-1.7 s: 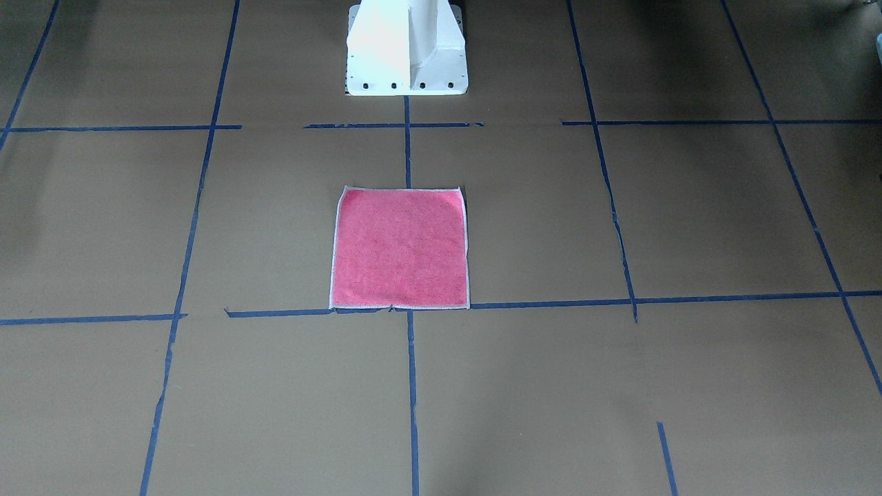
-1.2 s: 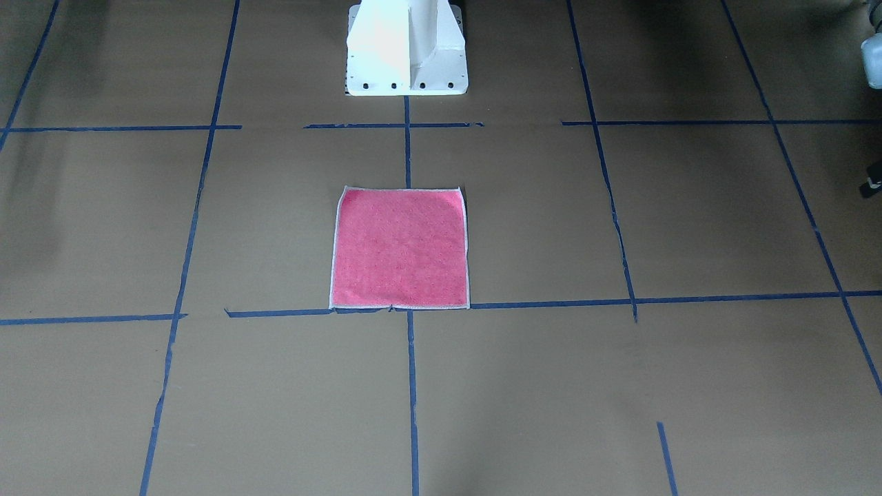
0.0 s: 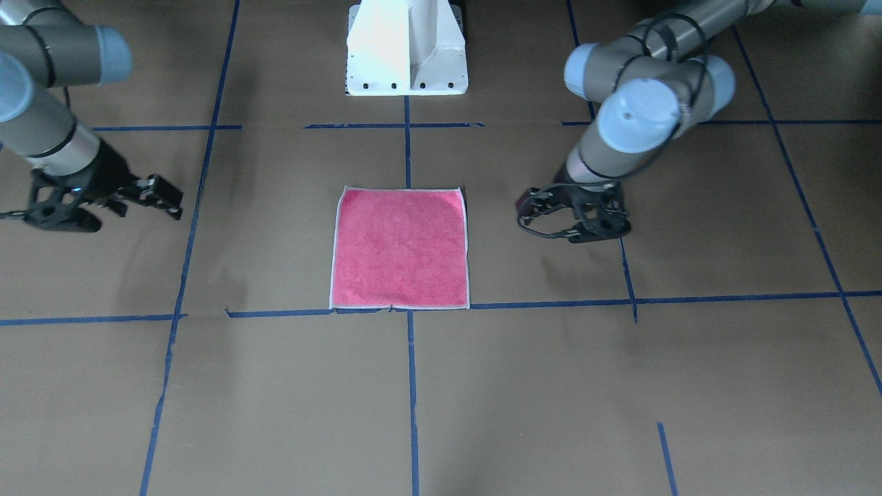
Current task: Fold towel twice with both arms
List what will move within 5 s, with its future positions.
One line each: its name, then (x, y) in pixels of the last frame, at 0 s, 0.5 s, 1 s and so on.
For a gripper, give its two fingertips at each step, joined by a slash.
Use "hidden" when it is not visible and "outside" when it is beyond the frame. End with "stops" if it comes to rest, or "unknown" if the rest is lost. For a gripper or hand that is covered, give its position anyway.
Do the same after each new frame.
robot's left gripper: (573, 217)/(527, 222) (498, 184)/(455, 195) (471, 168)/(429, 184) (472, 169)/(429, 181) (478, 176)/(434, 187) (482, 184)/(439, 196) (487, 189)/(444, 199) (487, 192)/(446, 201) (483, 190)/(443, 199) (475, 191)/(445, 198) (463, 194)/(452, 197)
robot's right gripper: (179, 215)/(128, 212) (274, 180)/(227, 172) (316, 171)/(269, 161) (334, 176)/(286, 169) (343, 186)/(296, 179) (355, 201)/(310, 192) (361, 205)/(317, 197) stops

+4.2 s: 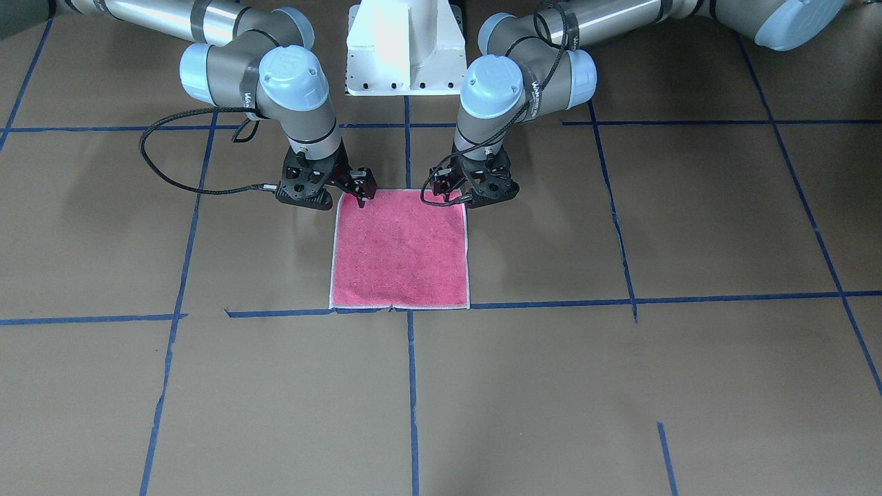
robot's left gripper: (480, 190)/(444, 199) (469, 193)/(448, 197) (462, 194)/(452, 196) (458, 195)/(456, 196) stops
robot's right gripper: (361, 204)/(317, 196) (362, 204)/(318, 196) (362, 205)/(318, 196) (363, 205)/(318, 196) (361, 204)/(318, 193) (360, 201)/(320, 189) (357, 201)/(326, 191) (353, 199)/(335, 193) (350, 197)/(338, 193) stops

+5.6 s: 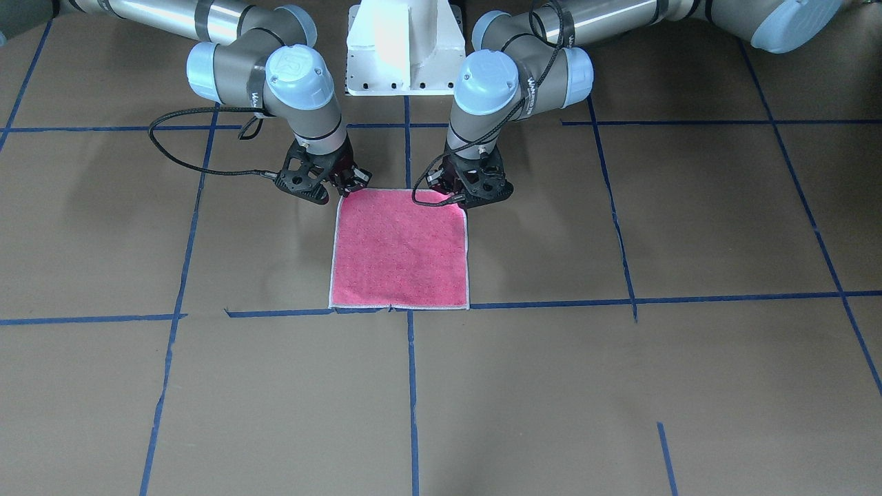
pink and gray towel: (401, 248) (400, 250) (400, 254) (400, 260) (400, 266) (400, 270) (400, 274) stops
robot's left gripper: (454, 198)/(453, 198) (455, 205)/(454, 205) (458, 214)/(457, 214) (456, 220)/(456, 221) (459, 232)/(459, 233) (454, 249)/(453, 249) (460, 258)/(459, 259) (462, 268)/(462, 268) (459, 270)/(457, 271) (475, 267)/(443, 278) (521, 268)/(474, 281)
robot's right gripper: (346, 193)/(345, 193) (342, 199)/(341, 199) (342, 209)/(341, 209) (343, 223)/(342, 223) (334, 232)/(334, 232) (329, 243)/(328, 242) (339, 261)/(338, 261) (330, 272)/(330, 272) (329, 275)/(327, 274) (332, 289)/(300, 276) (272, 311)/(224, 295)

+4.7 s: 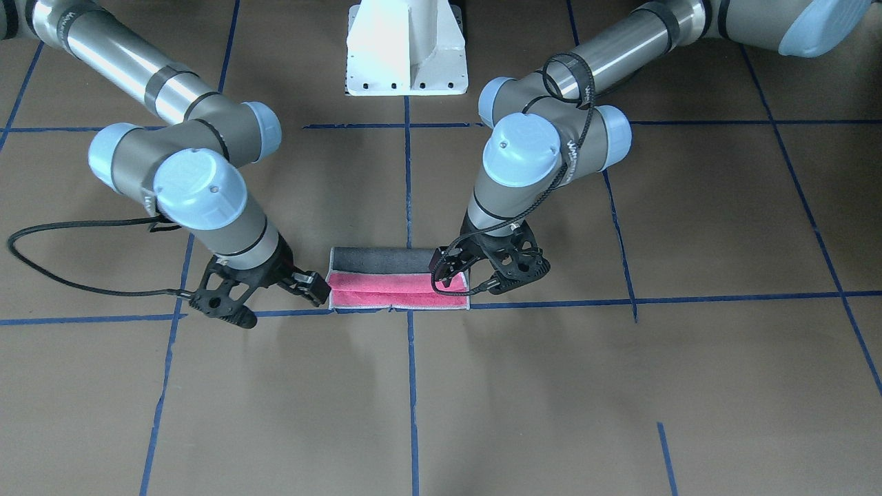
robot's left gripper: (491, 267)/(446, 283) (539, 267)/(491, 275) (532, 269)/(487, 267) (499, 254)/(459, 248) (479, 251)/(455, 247) (474, 253)/(452, 253) (471, 256)/(451, 258) (470, 257)/(451, 260) (470, 256)/(451, 259) (464, 255)/(453, 257) (459, 257)/(458, 257)
robot's right gripper: (316, 300)/(271, 284) (239, 313)/(190, 299) (209, 310)/(158, 301) (203, 308)/(152, 300) stops

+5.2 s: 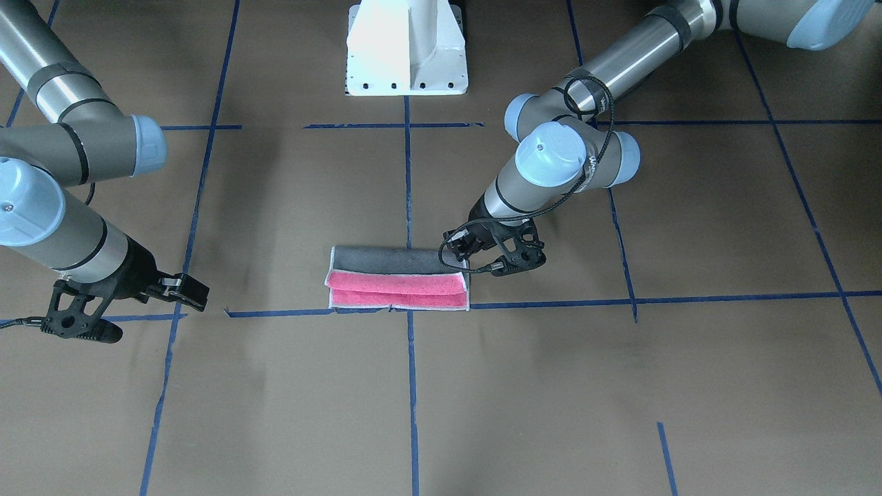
pink and gray towel: (398, 278) (389, 279) (381, 280) (372, 281) (366, 282) (362, 281) (360, 280) stops
robot's left gripper: (458, 258)/(457, 258) (430, 255)/(429, 256) (403, 251)/(402, 251) (376, 256)/(375, 256) (349, 258)/(348, 258) (332, 256)/(331, 256) (326, 252)/(325, 252) (333, 246)/(307, 243) (391, 251)/(336, 243) (562, 279)/(505, 269) (758, 286)/(701, 274)
robot's right gripper: (201, 305)/(150, 297) (198, 303)/(146, 296) (193, 303)/(141, 295) (164, 299)/(111, 295) (120, 291)/(64, 292) (104, 289)/(47, 289) (100, 287)/(44, 287) (99, 287)/(43, 287) (96, 290)/(39, 291) (49, 294)/outside outside

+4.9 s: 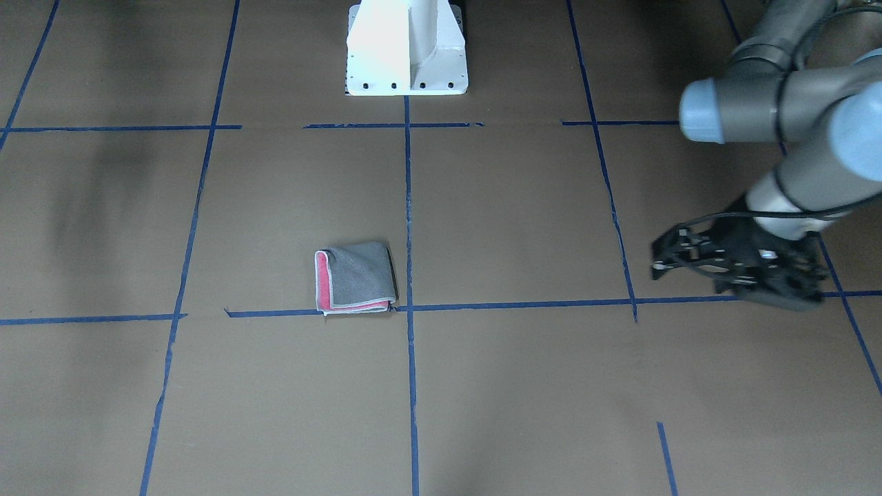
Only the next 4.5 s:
robot's left gripper: (720, 289)/(662, 276) (879, 273)/(819, 261) outside outside outside outside outside stops

